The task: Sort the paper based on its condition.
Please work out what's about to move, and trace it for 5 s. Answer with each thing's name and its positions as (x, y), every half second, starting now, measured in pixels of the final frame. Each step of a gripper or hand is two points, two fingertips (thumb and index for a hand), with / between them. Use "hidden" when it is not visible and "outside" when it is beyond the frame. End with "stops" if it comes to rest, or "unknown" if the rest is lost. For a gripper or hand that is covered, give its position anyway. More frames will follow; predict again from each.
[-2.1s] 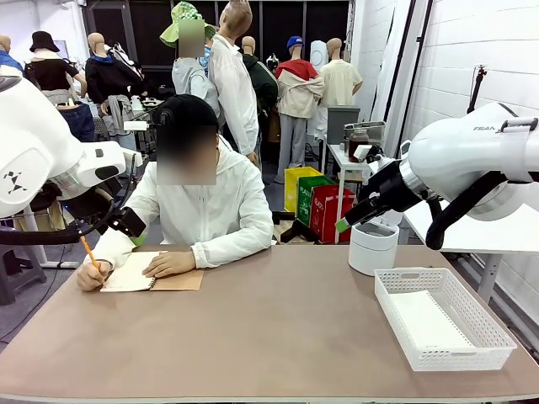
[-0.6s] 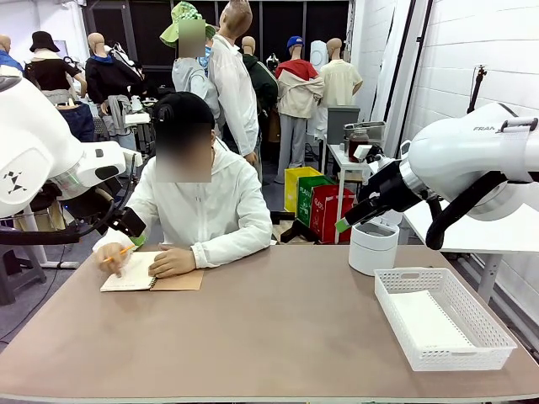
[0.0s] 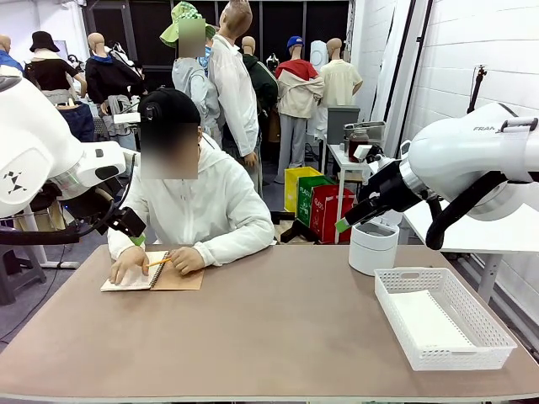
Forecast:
white sheet of notebook paper: (133, 271) (134, 271) (134, 269) (149, 257) (164, 244) (176, 236) (186, 231) (191, 230) (173, 227) (174, 221) (178, 222)
orange pencil: (162, 261) (211, 267) (227, 276) stops
hand on the left: (146, 274)/(118, 283) (146, 276)/(141, 285) (146, 268)/(141, 285) (162, 252)/(164, 266) (179, 237)/(186, 246) (188, 227)/(197, 232) (192, 221)/(201, 221) (195, 220)/(204, 218) (175, 215)/(186, 213) (174, 211)/(184, 211) (179, 215)/(188, 219)
hand on the right: (169, 255)/(172, 261) (190, 260)/(189, 271) (167, 261)/(157, 282) (166, 263)/(156, 283) (165, 265)/(155, 285) (165, 266)/(154, 285) (166, 266)/(155, 285) (166, 266)/(155, 284) (171, 236)/(161, 250) (195, 225)/(176, 232) (191, 217)/(176, 224)

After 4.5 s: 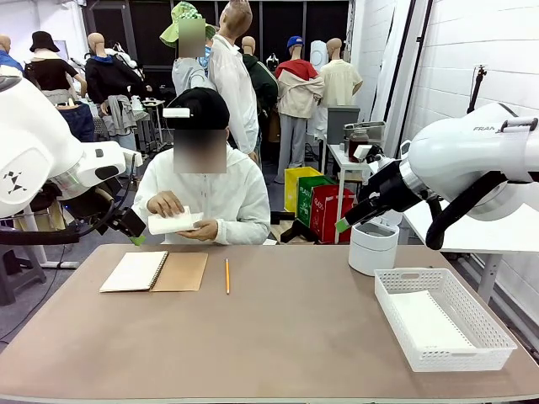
white sheet of notebook paper: (174, 221) (178, 222) (181, 223) (183, 224) hidden hidden hidden (248, 275) (254, 306) (254, 316) (254, 316)
hand on the left: (174, 211)/(184, 211) (179, 215)/(188, 219) (183, 220)/(192, 227) (183, 224)/(191, 234) (178, 228)/(184, 239) (173, 232)/(176, 244) (173, 233)/(174, 243) (174, 232)/(174, 241) (174, 232)/(175, 240) (174, 228)/(176, 236) (173, 224)/(176, 233)
hand on the right: (195, 225)/(176, 232) (191, 217)/(176, 224) (187, 209)/(176, 215) (185, 207)/(178, 213) (187, 214)/(184, 220) (188, 221)/(190, 228) (212, 238)/(213, 246) (243, 272)/(245, 282) (256, 279)/(268, 290) (254, 249)/(261, 259) (246, 240)/(247, 248)
robot's right gripper: (359, 221)/(338, 228) (359, 221)/(338, 228) (359, 221)/(338, 228) (359, 221)/(338, 228) (359, 221)/(338, 228) (359, 221)/(338, 228) (359, 221)/(338, 228) (359, 221)/(338, 228) (359, 221)/(338, 228) (359, 221)/(338, 228) (337, 230)/(316, 240)

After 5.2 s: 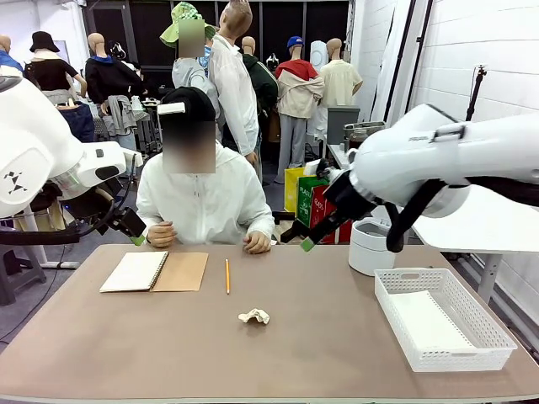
orange pencil: (227, 276) (221, 274) (214, 273) (210, 271) stops
hand on the left: (172, 223)/(175, 233) (176, 226)/(178, 234) (181, 230)/(181, 236) (182, 230)/(182, 235) (180, 230)/(180, 235) (183, 241)/(181, 247) outside outside outside outside outside
hand on the right: (245, 240)/(246, 248) (232, 246)/(236, 253) (219, 252)/(226, 257) (209, 254)/(218, 259) (206, 246)/(213, 253) (203, 228)/(206, 237) outside outside outside outside outside
robot's right gripper: (323, 234)/(304, 247) (298, 256)/(284, 276) (297, 258)/(283, 278) (291, 263)/(279, 285) (268, 283)/(261, 307) (263, 290)/(261, 315) (258, 297)/(256, 321) (258, 300)/(256, 324) (257, 306)/(255, 326) (256, 311)/(254, 322) (260, 311)/(258, 321)

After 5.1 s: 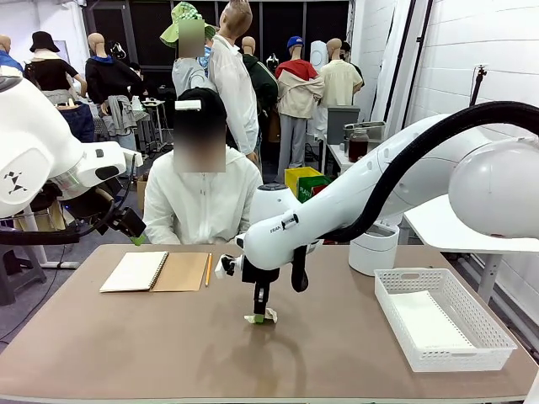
white sheet of notebook paper: (261, 316) (289, 272) (319, 227) (328, 215) (328, 215) (348, 218) (367, 220) (376, 221) (378, 223) hidden hidden
robot's right gripper: (261, 310)/(259, 319) (277, 282)/(276, 288) (317, 225)/(315, 232) (327, 214)/(325, 220) (329, 213)/(327, 219) (353, 209)/(350, 215) (367, 217)/(364, 223) (375, 217)/(372, 223) (377, 218)/(374, 224) (380, 212)/(371, 227) (379, 207)/(367, 227)

